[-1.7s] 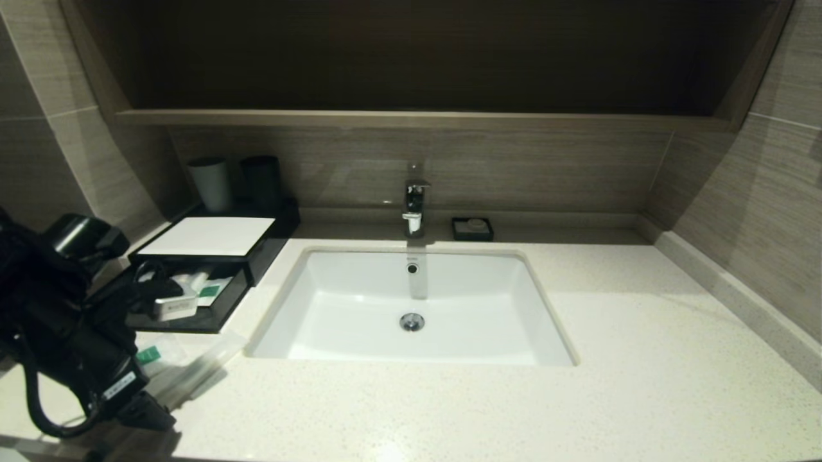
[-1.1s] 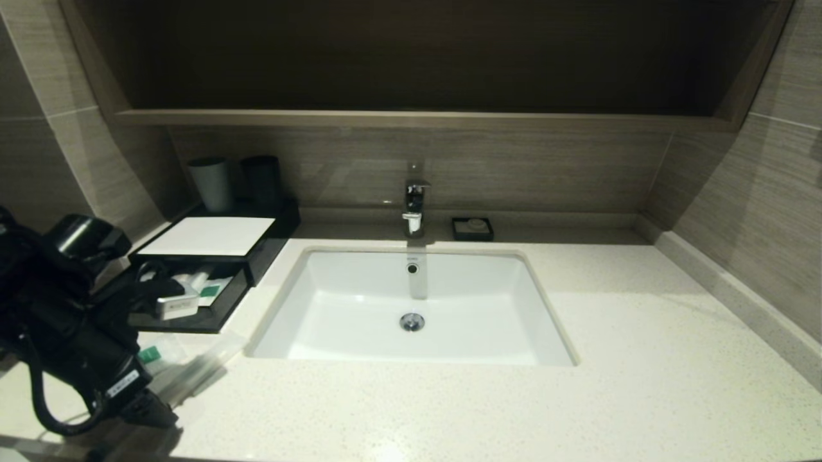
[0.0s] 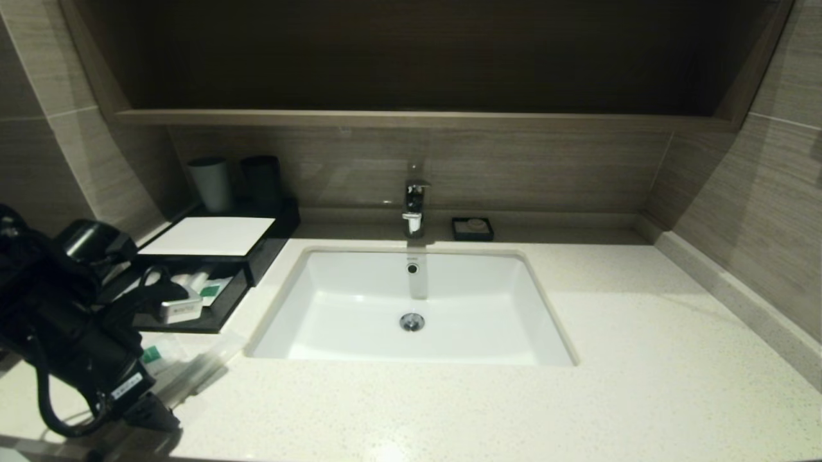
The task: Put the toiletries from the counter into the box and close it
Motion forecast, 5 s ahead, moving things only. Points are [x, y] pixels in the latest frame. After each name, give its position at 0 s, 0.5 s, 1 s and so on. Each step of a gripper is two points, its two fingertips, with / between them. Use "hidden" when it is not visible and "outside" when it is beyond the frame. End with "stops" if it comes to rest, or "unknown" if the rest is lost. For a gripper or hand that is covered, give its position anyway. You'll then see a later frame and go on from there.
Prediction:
long white wrapped toiletry: [167, 391] [167, 391] [167, 391] [167, 391] [167, 391] [163, 393] [162, 391] [153, 384] [135, 353] [104, 310] [76, 272]
robot's left gripper: [141, 377]/[173, 428] [140, 381]/[172, 431] [137, 382]/[169, 434] [137, 385]/[169, 436] [137, 385]/[169, 437] [147, 402]/[157, 418] [149, 404]/[153, 410] [141, 395]/[145, 401] [120, 364]/[126, 370] [85, 305]/[94, 308] [68, 280]/[78, 282]

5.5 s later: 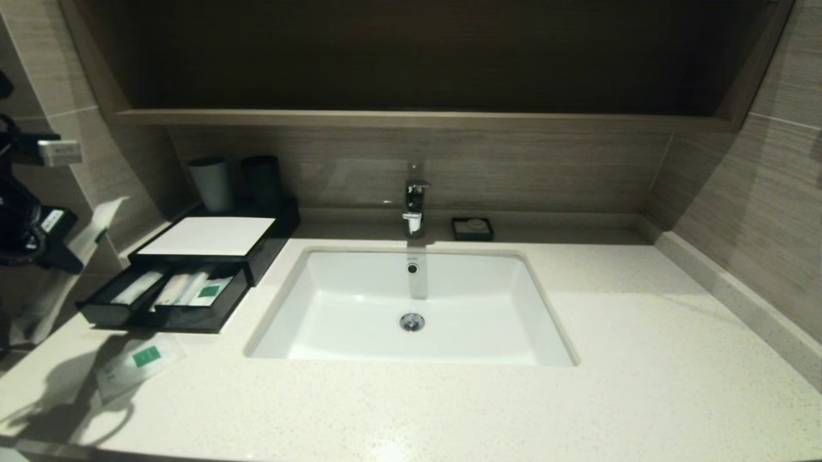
long white wrapped toiletry: [67, 269] [84, 296] [102, 316] [117, 322] [128, 322] [137, 318] [145, 311] [148, 304] [149, 303] [145, 308] [141, 312]
robot's left gripper: [65, 270]/[75, 271] [86, 303]/[95, 304] [98, 316]/[106, 318] [111, 324]/[119, 326] [125, 320]/[132, 321] [135, 315]/[142, 316] [141, 311]/[148, 312] [147, 302]/[154, 303] [150, 301]/[158, 302] [142, 305]/[150, 306] [135, 308]/[150, 311]

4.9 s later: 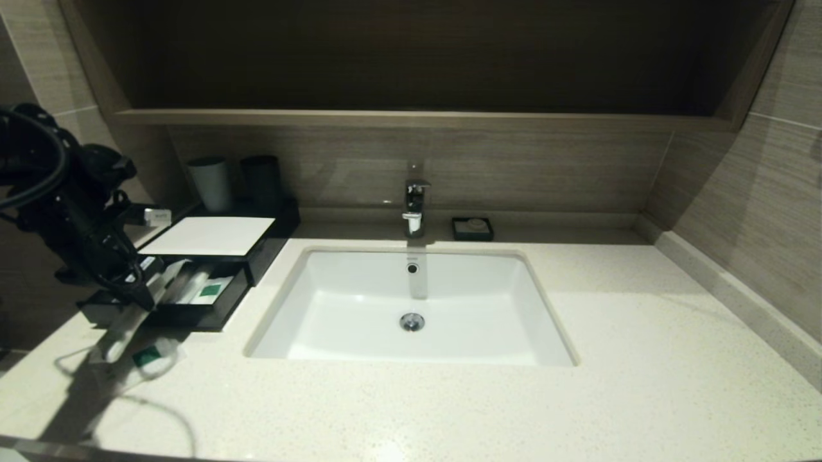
robot's left gripper: [140, 308]/[147, 309] [123, 304]/[163, 310] [102, 291]/[161, 299] [71, 333]/[148, 327] [79, 352]/[159, 344] [86, 362]/[165, 354] [86, 370]/[165, 360] [84, 374]/[163, 362] [88, 380]/[166, 368] [94, 377]/[170, 365] [114, 376]/[152, 370]

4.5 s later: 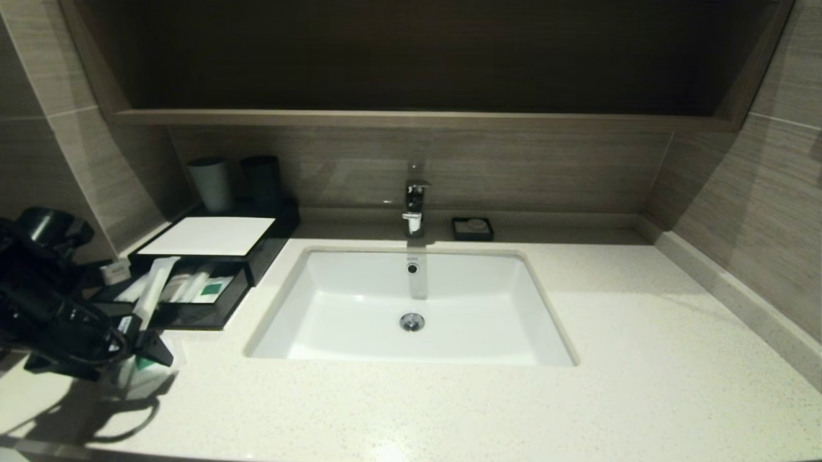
long white wrapped toiletry: [141, 318] [141, 316] [138, 311] [116, 286] [94, 280] [92, 294] [106, 305] [122, 312] [139, 307] [153, 301] [157, 297]
flat white sachet with green label: [137, 366] [146, 366] [154, 366] stops
robot's left gripper: [94, 377]/[170, 366] [116, 375]/[150, 370] [129, 364]/[131, 364] [105, 351]/[106, 350] [51, 334]/[53, 334] [46, 351]/[48, 351] [55, 353]/[57, 353] [78, 354]/[79, 354] [98, 349]/[100, 349] [119, 342]/[121, 342] [131, 329]/[132, 330]

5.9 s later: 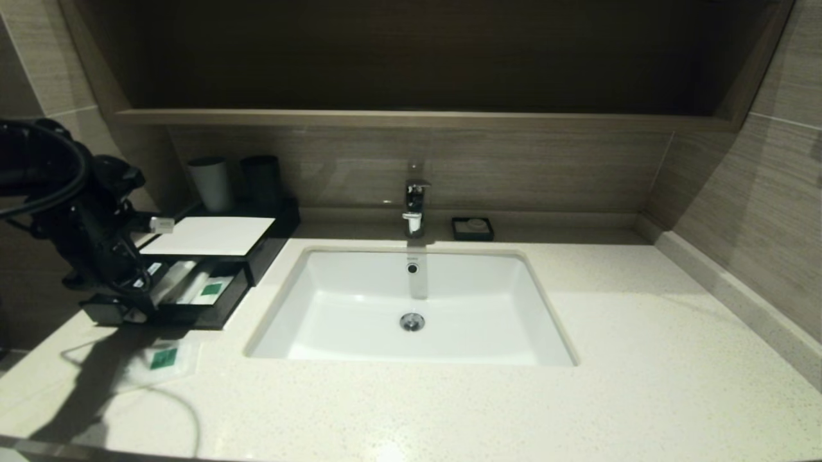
long white wrapped toiletry: [162, 290] [166, 287] [166, 287] [166, 287] [166, 287] [166, 287] [166, 287] [166, 287] [166, 287] [170, 283] [175, 279]
robot's left gripper: [146, 313]/[148, 313] [155, 310]/[156, 310] [141, 304]/[171, 307] [114, 288]/[168, 294] [125, 302]/[154, 302] [142, 310]/[144, 309] [136, 315]/[137, 315] [139, 317]/[141, 317] [145, 313]/[147, 313] [150, 307]/[152, 307] [156, 297]/[158, 297]

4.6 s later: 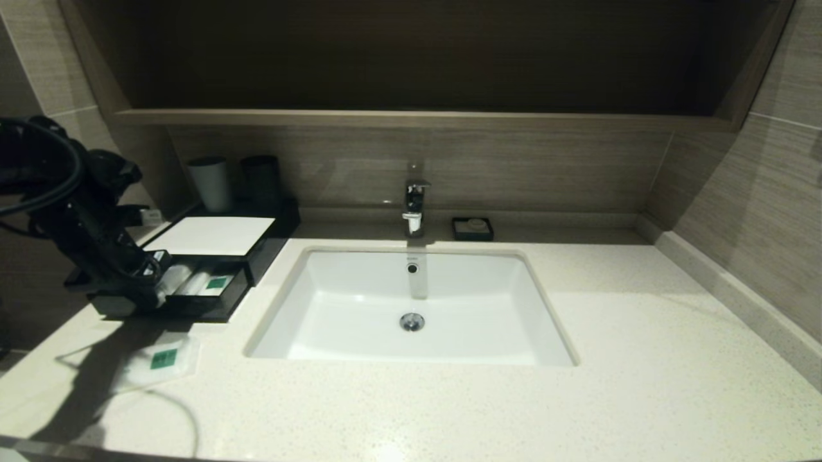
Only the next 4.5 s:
robot's left gripper: [151, 306]/[153, 306] [157, 296]/[158, 296] [153, 286]/[154, 286] [118, 304]/[121, 303] [117, 330]/[120, 330] [84, 339]/[130, 330] [68, 358]/[145, 343] [98, 371]/[178, 357] [103, 371]/[186, 355] [105, 373]/[189, 356]

